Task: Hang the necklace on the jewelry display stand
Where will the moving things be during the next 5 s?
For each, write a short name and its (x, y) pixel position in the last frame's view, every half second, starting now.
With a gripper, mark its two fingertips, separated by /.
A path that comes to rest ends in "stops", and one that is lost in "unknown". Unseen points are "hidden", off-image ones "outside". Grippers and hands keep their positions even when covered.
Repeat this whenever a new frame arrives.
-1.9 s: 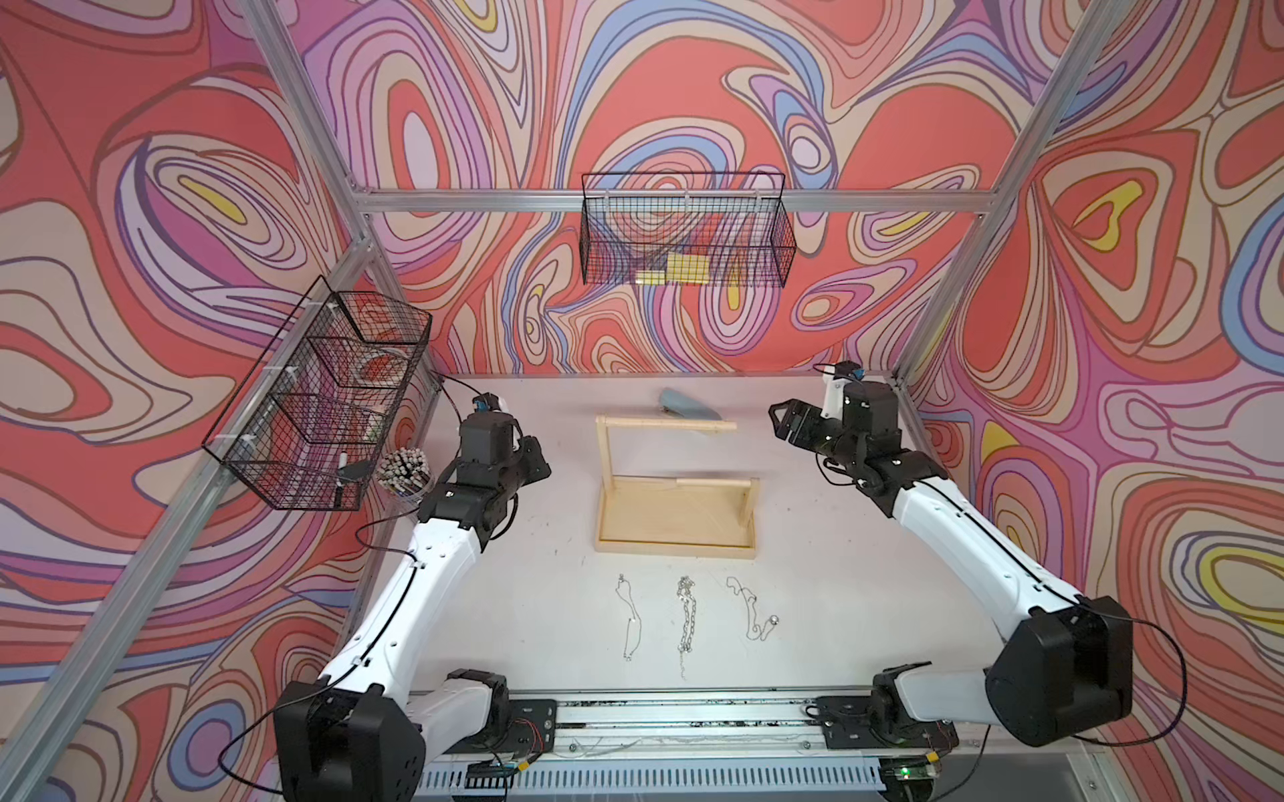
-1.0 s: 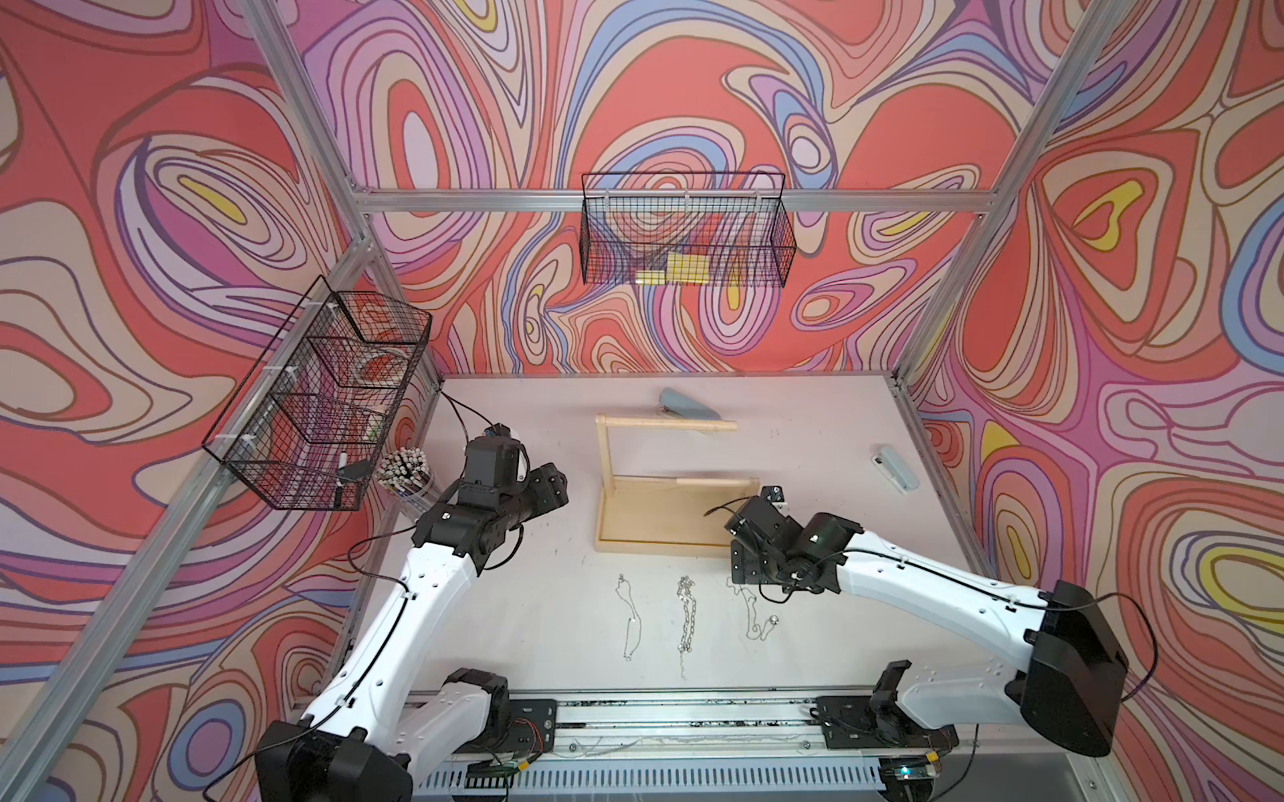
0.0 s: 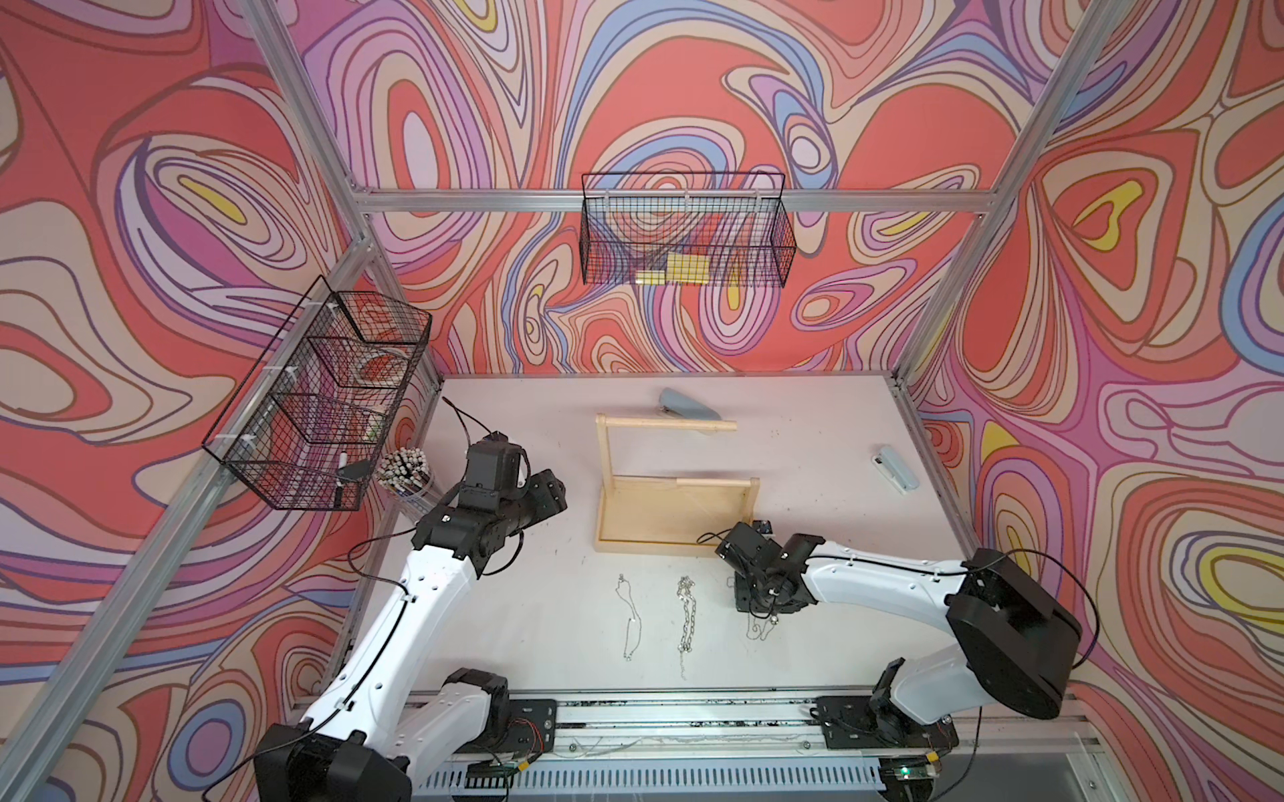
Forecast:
thin pendant necklace: (754, 612) (754, 612) (754, 612) (754, 612) (746, 606) (732, 597) stops
robot's left gripper: (532, 502)/(563, 487) (534, 504)/(565, 489) (537, 507)/(567, 491) (537, 508)/(568, 492) (537, 507)/(567, 492) (552, 499)/(577, 488) (607, 496)/(631, 496) (602, 493)/(629, 493) (598, 492)/(626, 492) stops
robot's right gripper: (744, 597)/(769, 598) (749, 596)/(767, 597) (748, 593)/(759, 594) (742, 593)/(743, 593) (731, 587)/(732, 587) (721, 555)/(722, 555) (703, 506)/(704, 505) (713, 569)/(735, 563) (702, 573)/(722, 569) (706, 573)/(718, 570) (715, 575)/(716, 575)

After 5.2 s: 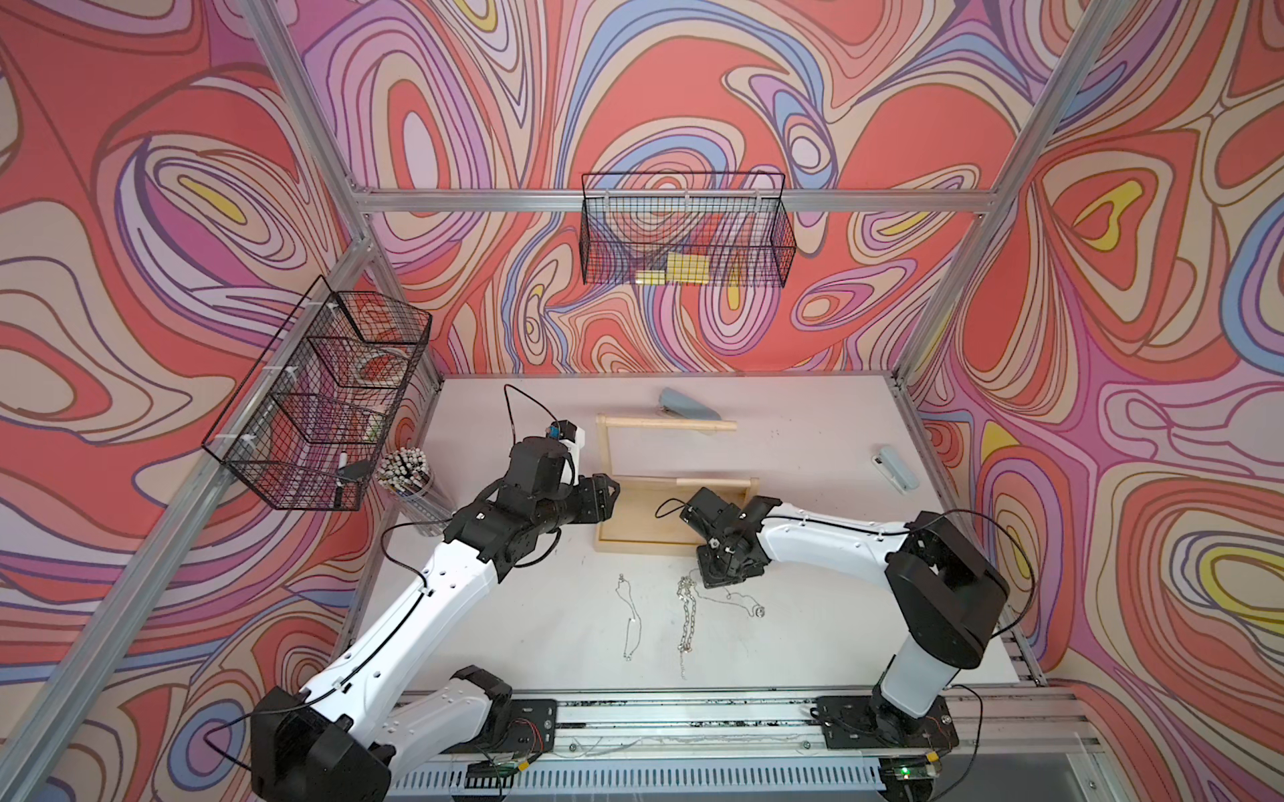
thin pendant necklace: (724, 591) (726, 577) (712, 547) (704, 527) (704, 515) (705, 505) (707, 506) (699, 510) (707, 498) (715, 487) (716, 451)
robot's left gripper: (590, 489)/(619, 488) (608, 490)/(629, 490) (647, 499)/(666, 504) (671, 500)/(691, 509) (681, 476)/(701, 487) (687, 471)/(707, 482) (690, 462)/(711, 473) (698, 465)/(720, 477) (718, 460)/(719, 461) (723, 449)/(723, 449) (736, 412)/(737, 412)
robot's right gripper: (719, 575)/(720, 575) (711, 533)/(712, 533) (720, 506)/(721, 506) (716, 479)/(717, 478) (713, 466)/(714, 466) (710, 467)/(711, 467) (715, 465)/(716, 465) (713, 461)/(714, 461) (713, 462)/(714, 462) (717, 441)/(718, 441) (747, 385)/(748, 385)

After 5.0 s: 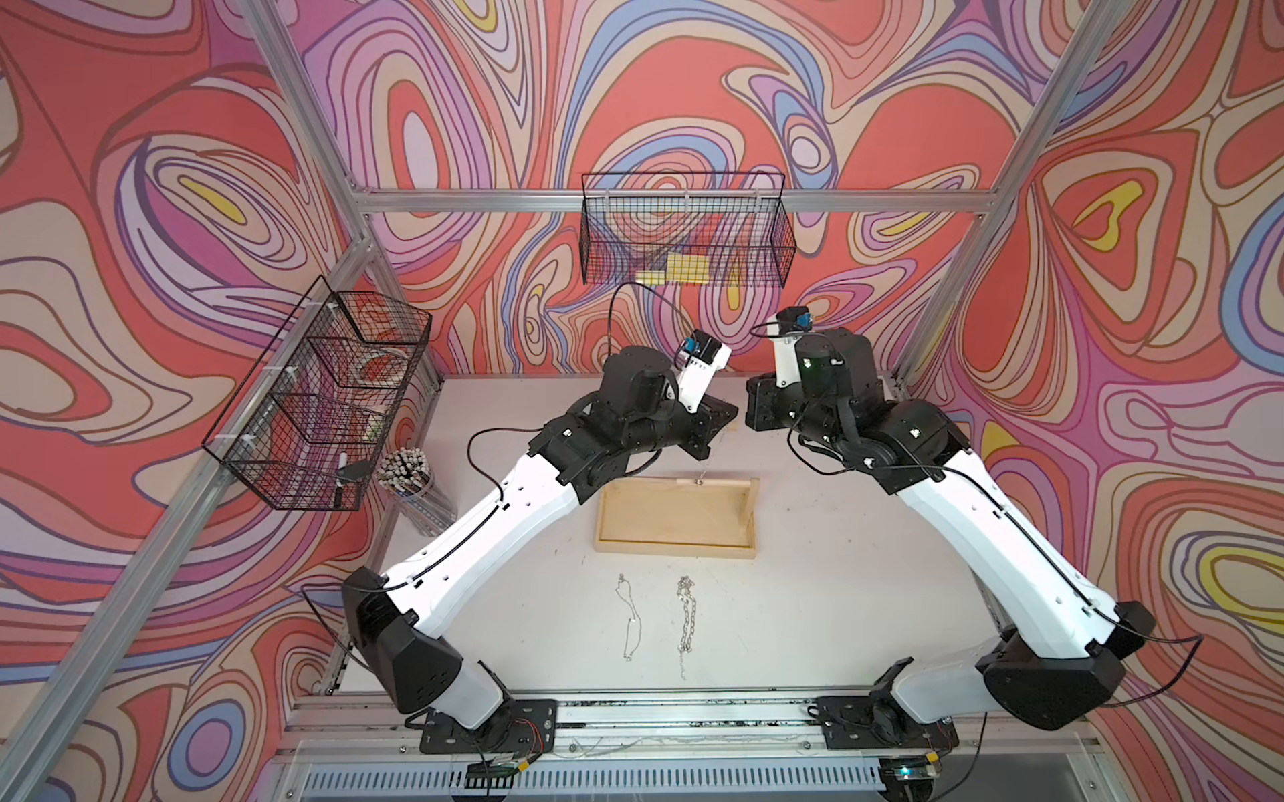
thin pendant necklace: (716, 451) (744, 442) (740, 435) (741, 437) (734, 433) (732, 427) (719, 423) (687, 433) (642, 436) (624, 446) (650, 437)
robot's left gripper: (736, 412)/(737, 412) (757, 391)/(758, 392) (768, 384)/(769, 385) (763, 376)/(764, 377) (762, 379)/(763, 380) (760, 379)/(761, 379) (732, 393)/(733, 393) (691, 390)/(692, 390) (636, 387)/(637, 387) (631, 406)/(632, 406) (654, 382)/(655, 382)
robot's right gripper: (747, 385)/(748, 385) (778, 375)/(791, 375) (758, 395)/(783, 395) (746, 395)/(766, 394) (736, 395)/(755, 394) (735, 383)/(751, 382) (724, 377)/(737, 377) (678, 371)/(690, 368) (671, 374)/(684, 372) (668, 378)/(682, 375) (685, 406)/(704, 400)

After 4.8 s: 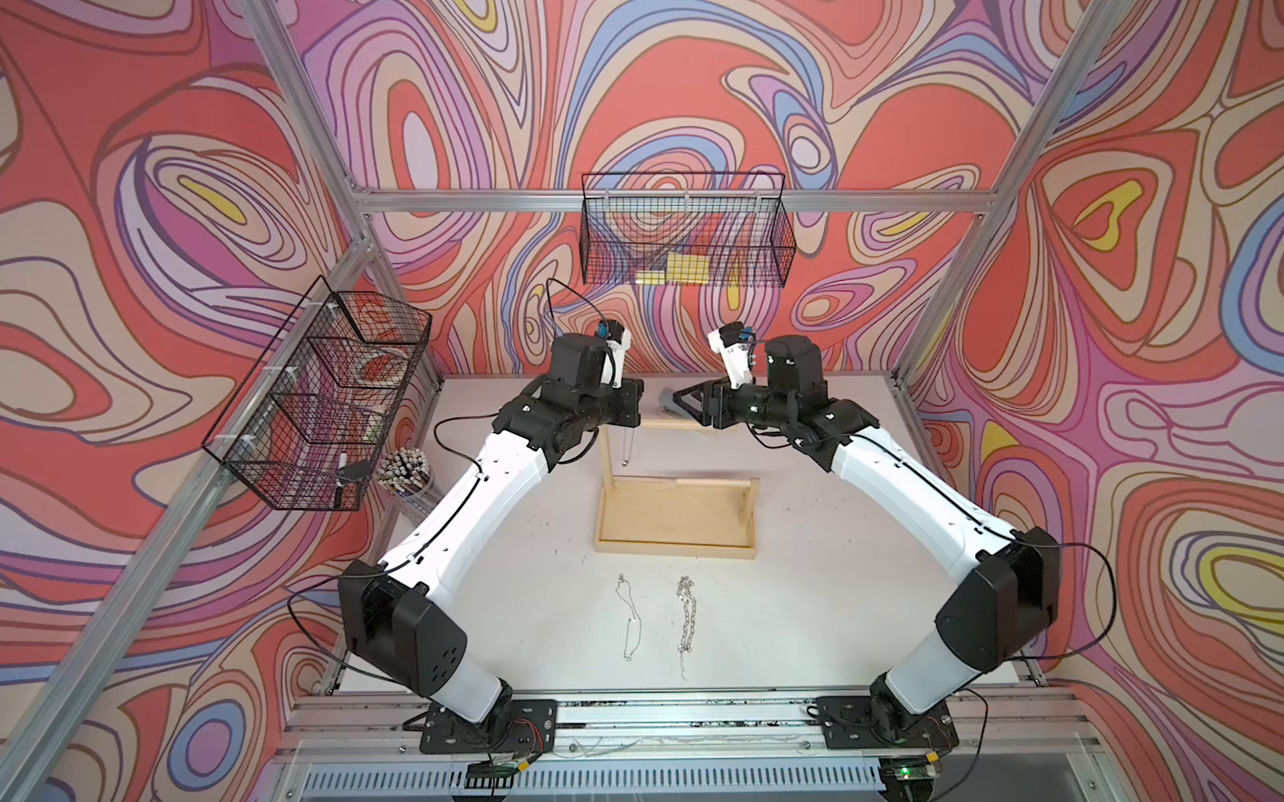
thin pendant necklace: (626, 441) (686, 432) (723, 432) (736, 440) (738, 442) (730, 444) (725, 447) (680, 450) (662, 451) (646, 453) (634, 455)
robot's left gripper: (640, 392)/(641, 392) (690, 381)/(690, 381) (738, 388)/(738, 388) (753, 401)/(754, 402) (754, 406)/(755, 406) (747, 417)/(748, 417) (739, 419)/(740, 419) (698, 412)/(698, 412) (663, 411)/(664, 411) (637, 422)/(638, 423) (629, 419)/(630, 420)
robot's right gripper: (674, 397)/(691, 393) (713, 409)/(738, 404) (802, 385)/(839, 391) (798, 397)/(835, 404) (796, 402)/(832, 409) (792, 404)/(827, 411) (789, 405)/(824, 412) (782, 411)/(816, 418) (775, 411)/(808, 418) (767, 414)/(799, 421) (764, 415)/(795, 422)

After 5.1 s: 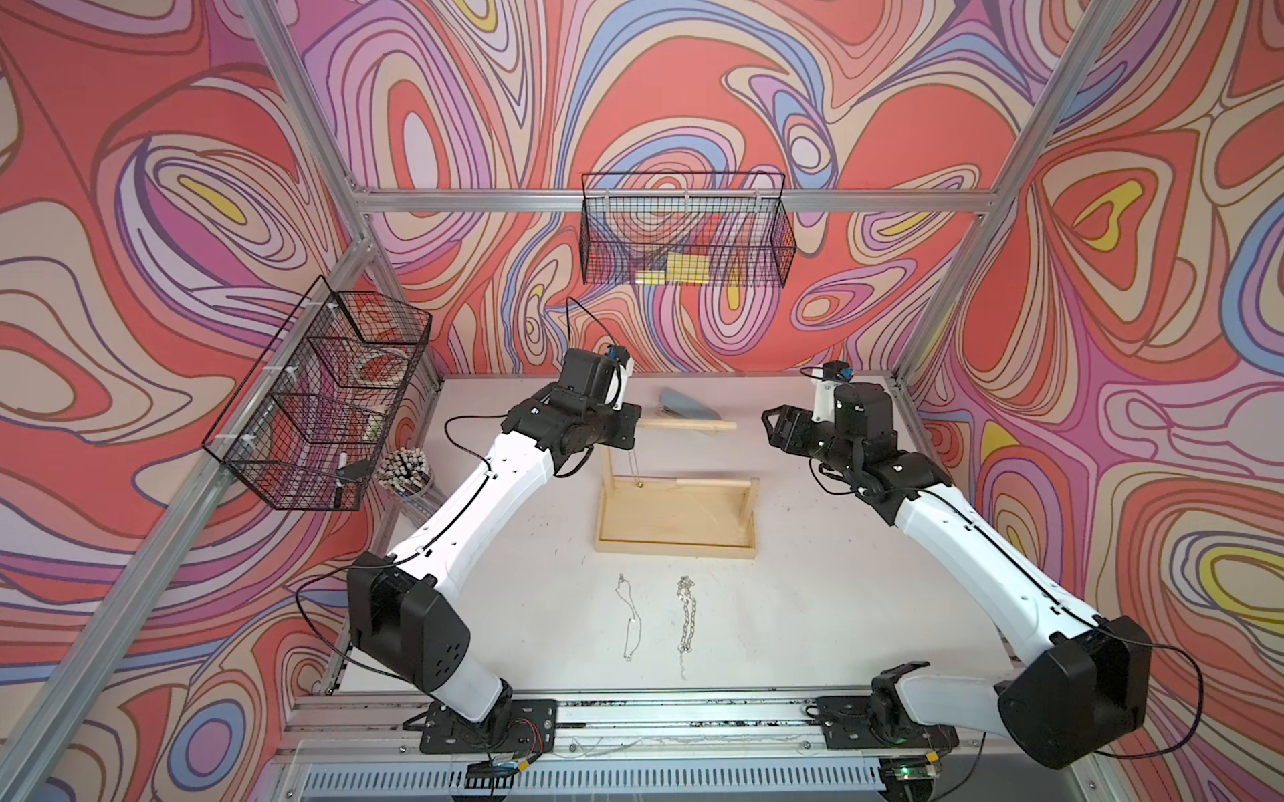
thick chain necklace: (686, 616) (686, 616) (686, 616) (686, 616) (686, 616) (686, 616) (686, 616) (686, 618) (687, 605) (681, 563) (681, 544)
robot's left gripper: (629, 419)/(630, 420) (616, 416)/(637, 420) (592, 433)/(628, 438) (570, 506)/(607, 504) (568, 504)/(605, 501) (568, 503)/(605, 501) (568, 501)/(606, 499) (568, 500)/(606, 499) (590, 509)/(620, 510) (626, 537)/(654, 545) (639, 519)/(668, 528)
robot's right gripper: (764, 415)/(795, 421) (760, 415)/(791, 421) (742, 454)/(782, 457) (720, 578)/(746, 576) (686, 595)/(708, 592) (677, 590)/(693, 588) (690, 590)/(691, 590) (691, 591)/(692, 590) (695, 571)/(696, 571) (688, 515)/(689, 514) (688, 492)/(689, 492)

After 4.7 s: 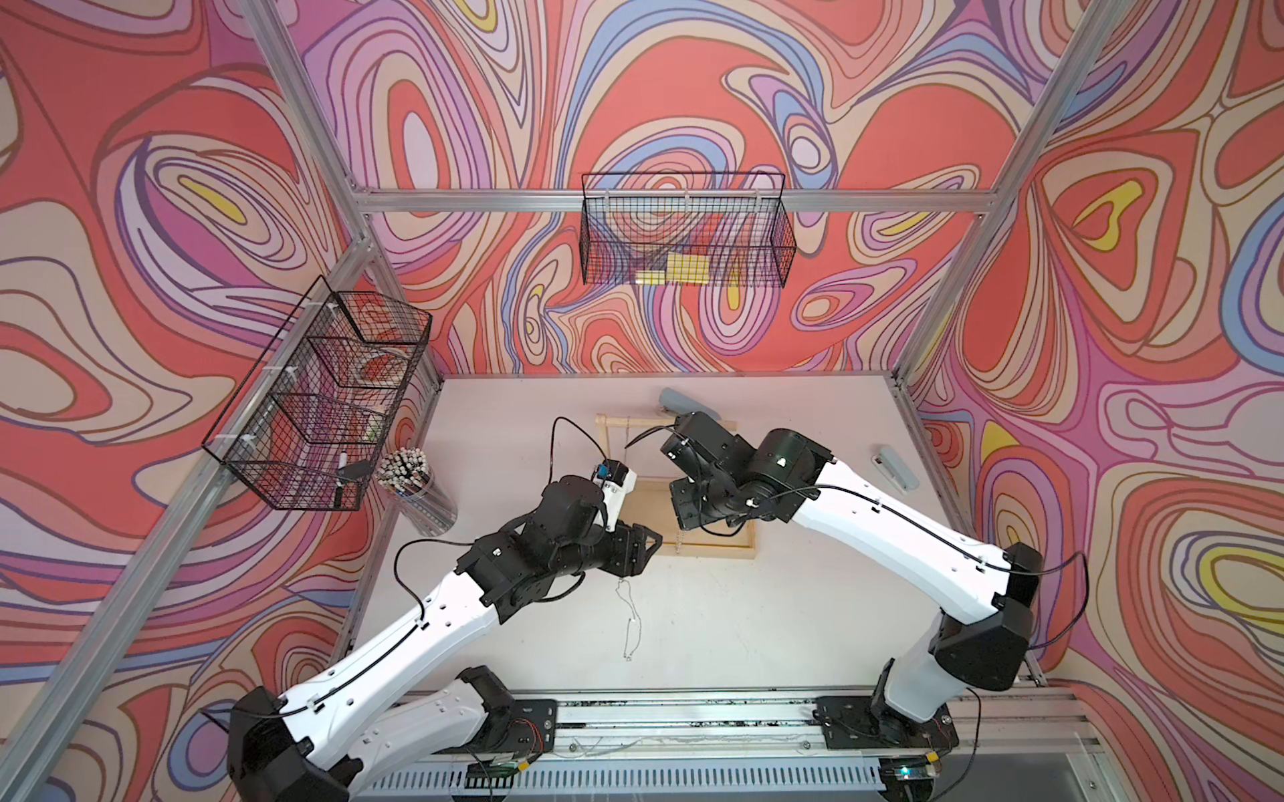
thick chain necklace: (678, 545) (682, 543) (687, 540) (689, 538) (693, 532) (703, 510) (718, 464) (735, 446) (737, 437) (721, 439) (696, 444)
robot's left gripper: (632, 531)/(661, 540) (646, 516)/(676, 527) (655, 505)/(687, 517) (667, 494)/(698, 506) (689, 493)/(699, 498) (707, 475)/(707, 475) (729, 424)/(730, 425) (760, 401)/(761, 402) (767, 402)/(768, 403) (746, 412)/(747, 412) (720, 410)/(721, 410)
robot's right gripper: (688, 502)/(689, 502) (688, 492)/(689, 492) (690, 491)/(690, 490) (690, 490)/(691, 490) (688, 484)/(689, 484) (708, 454)/(709, 453) (729, 399)/(730, 398) (763, 394)/(792, 392) (782, 403)/(824, 404) (776, 407)/(817, 408) (770, 409)/(810, 410)

